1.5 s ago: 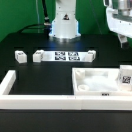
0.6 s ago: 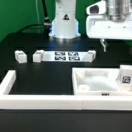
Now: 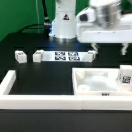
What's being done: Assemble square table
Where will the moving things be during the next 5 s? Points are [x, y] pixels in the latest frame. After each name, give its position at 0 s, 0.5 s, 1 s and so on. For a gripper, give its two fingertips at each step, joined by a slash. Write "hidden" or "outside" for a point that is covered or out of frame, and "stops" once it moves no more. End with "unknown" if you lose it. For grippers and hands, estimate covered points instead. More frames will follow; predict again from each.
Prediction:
white table leg: [91, 56] [91, 56] [91, 56] [91, 56] [91, 56] [90, 56] [90, 56] [89, 53] [88, 47] [88, 42] [91, 35]
gripper: [99, 53]/[119, 53] [88, 51]/[105, 51] [85, 52]/[102, 53] [83, 53]/[98, 55] [82, 54]/[97, 56] [84, 54]/[98, 57] [88, 55]/[94, 56] [87, 55]/[94, 56] [85, 45]/[92, 45] [85, 42]/[93, 41] [85, 34]/[95, 33]

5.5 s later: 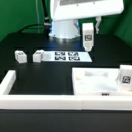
white table leg: [88, 37] [82, 35] [87, 41] [89, 49] [79, 57] [83, 66] [86, 72] [85, 75] [83, 76] stops
gripper: [82, 32]/[92, 31] [72, 31]/[83, 31] [84, 42]/[96, 40] [80, 44]/[92, 44] [74, 54]/[86, 54] [77, 63]/[88, 63] [81, 69]/[91, 69] [80, 73]/[90, 73] [75, 73]/[91, 74] [71, 73]/[95, 74] [75, 67]/[99, 66]

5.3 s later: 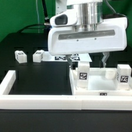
white table leg: [83, 76] [83, 76] [82, 76] [82, 76] [83, 78] [84, 79] [85, 79] [87, 80] stops
white square tabletop: [101, 82] [101, 82] [101, 82] [101, 82] [101, 84] [101, 85] [102, 85] [103, 85] [104, 85] stops
white table leg: [123, 78] [123, 78] [123, 78] [124, 78] [125, 79] [125, 80] [126, 80] [127, 81] [127, 81] stops
gripper: [75, 69]/[99, 68] [70, 74]/[94, 73] [77, 73]/[87, 74] [81, 73]/[87, 76] [83, 76]/[85, 79] [78, 75]/[98, 79] [76, 78]/[100, 78] [81, 78]/[93, 79] [86, 78]/[93, 82] [89, 79]/[92, 83] [81, 75]/[101, 78]

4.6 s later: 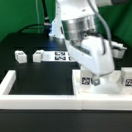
gripper: [88, 78]/[93, 83] [80, 76]/[101, 78] [69, 74]/[95, 72] [76, 73]/[87, 74] [75, 72]/[81, 75] [77, 71]/[79, 76] [74, 72]/[92, 77] [73, 74]/[98, 75] [79, 74]/[93, 75] [80, 74]/[89, 77] [81, 73]/[83, 77]

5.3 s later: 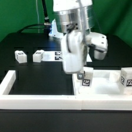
white table leg: [86, 81] [87, 81] [85, 81] [84, 80] [84, 80] [85, 80] [85, 80] [84, 80] [81, 80] stops
white square tabletop: [104, 85] [104, 84] [104, 85] [104, 85] [104, 85] [104, 85] [104, 84] [104, 82] [102, 85] stops
white table leg: [128, 82] [128, 82] [127, 82] [127, 81] [127, 81] [127, 81] [127, 81] [127, 82] [124, 81] stops
gripper: [82, 72]/[82, 77] [86, 72]/[80, 77] [89, 71]/[78, 79] [87, 70]/[88, 80] [78, 71]/[94, 79] [81, 73]/[89, 77] [85, 72]/[86, 77] [87, 72]/[83, 77] [89, 70]/[82, 79] [98, 56]/[92, 65] [99, 57]/[93, 66]

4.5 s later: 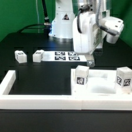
white table leg: [81, 80] [81, 80] [81, 80] [81, 80] [81, 80] [81, 80] [81, 80] [83, 80] [84, 80] [84, 79] [86, 77]
white square tabletop: [102, 85] [102, 85] [102, 85] [102, 85] [102, 85] [102, 85] [102, 85] [103, 85] [103, 84] [99, 83] [91, 80]
white table leg: [124, 81] [124, 81] [124, 81] [124, 81] [124, 81] [124, 81] [124, 81] [125, 80] [126, 80] [123, 77] [116, 71]
gripper: [98, 56]/[92, 65] [99, 57]/[93, 66] [111, 57]/[109, 67] [107, 58]/[108, 68] [100, 57]/[106, 67] [94, 63]/[98, 70] [88, 70]/[92, 78] [89, 73]/[90, 75] [90, 74]/[90, 75] [86, 74]/[87, 74] [68, 72]/[69, 73]

